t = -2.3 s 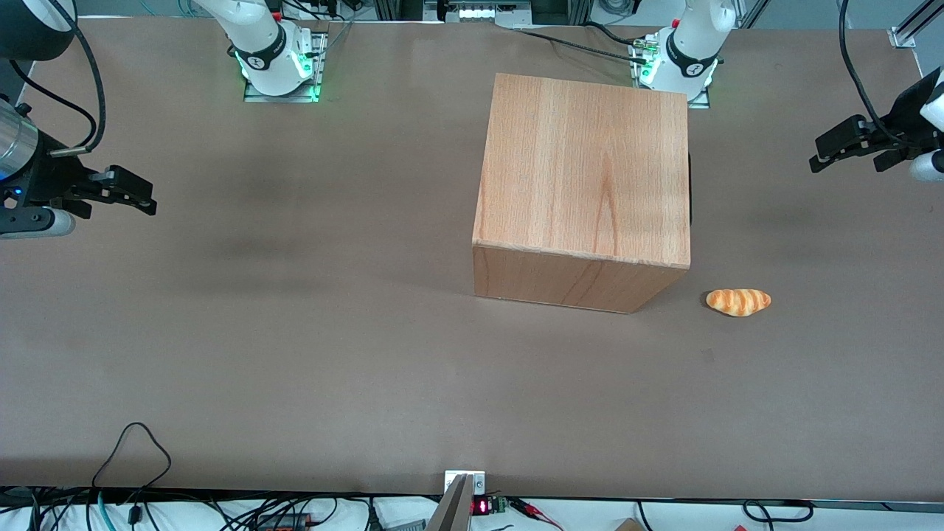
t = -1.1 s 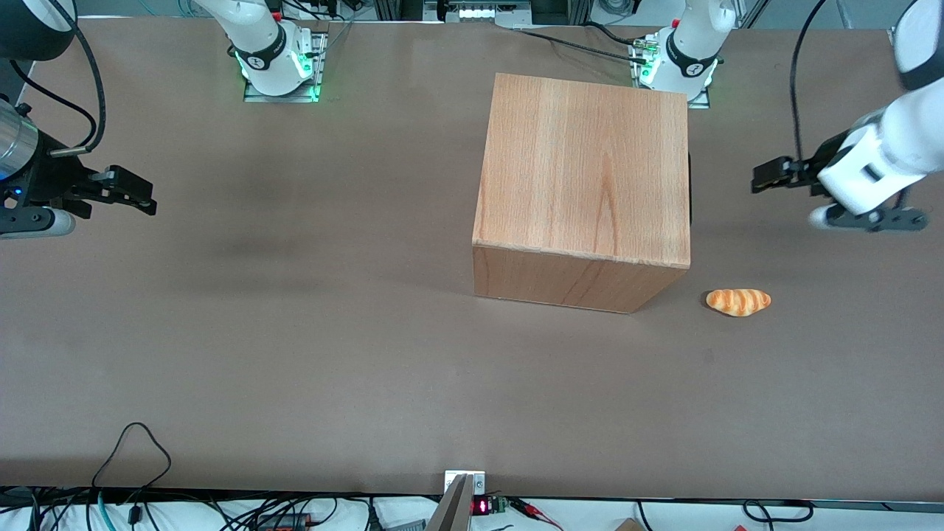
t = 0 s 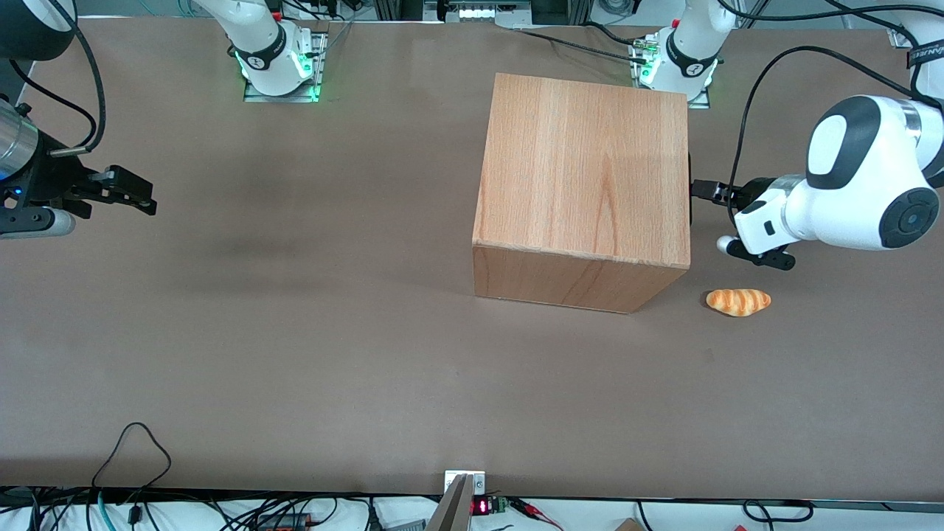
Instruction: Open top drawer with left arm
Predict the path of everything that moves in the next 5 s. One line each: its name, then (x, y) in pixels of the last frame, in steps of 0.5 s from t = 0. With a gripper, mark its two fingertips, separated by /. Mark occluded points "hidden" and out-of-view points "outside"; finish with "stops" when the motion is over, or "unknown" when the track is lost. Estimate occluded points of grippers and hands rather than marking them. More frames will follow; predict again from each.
wooden top drawer: (599, 193) (599, 193) (599, 193) (599, 193) (620, 196) (644, 198) (662, 200) (680, 202) (698, 205) (710, 206) (722, 207)
right gripper: (689, 192)/(690, 184) (688, 194)/(689, 187) (688, 198)/(689, 191) (689, 202)/(690, 196) (707, 208)/(707, 202) (732, 211)/(732, 205) (751, 214)/(751, 208) (771, 217)/(771, 211) (789, 220)/(789, 214) (803, 222)/(803, 216) (816, 224)/(816, 218)

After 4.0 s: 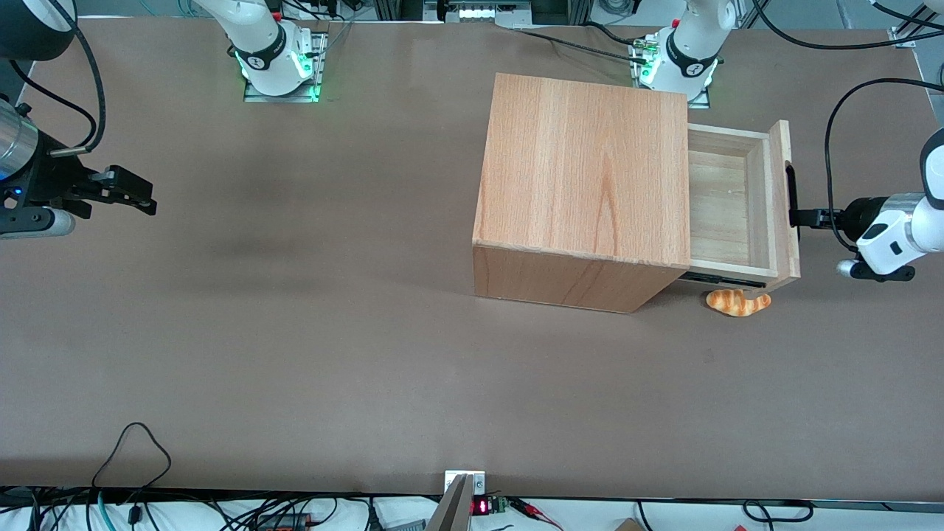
wooden top drawer: (699, 205) (711, 206) (723, 207) stops
right gripper: (791, 220)/(791, 214) (804, 222)/(804, 216) (817, 224)/(817, 218) (828, 226)/(828, 220) (828, 226)/(828, 219) (826, 230)/(826, 222) (830, 232)/(833, 222) (843, 232)/(858, 219) (838, 211)/(855, 193) (812, 188)/(825, 167) (803, 176)/(813, 154)

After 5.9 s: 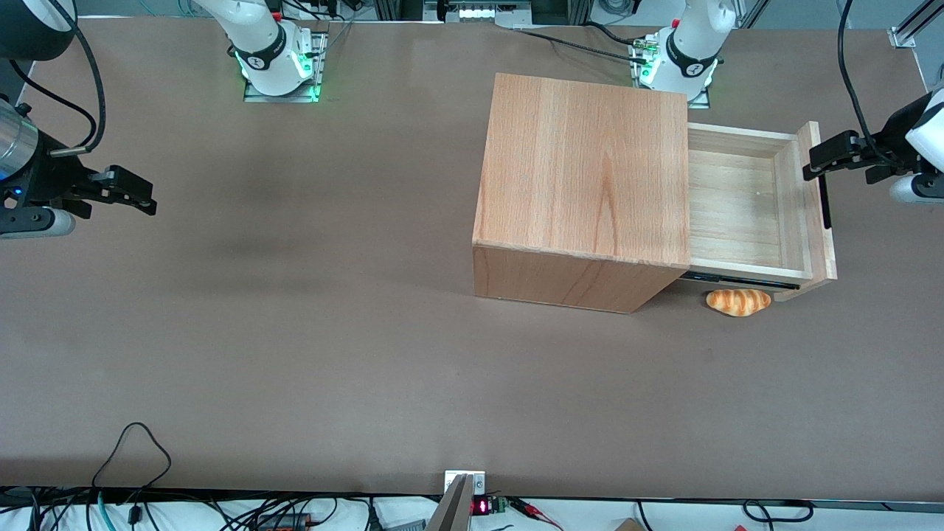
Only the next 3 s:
right gripper: (802, 176)/(810, 153) (809, 178)/(816, 155) (816, 181)/(824, 157) (823, 183)/(831, 161) (828, 186)/(836, 164) (823, 183)/(830, 161) (817, 178)/(823, 155)

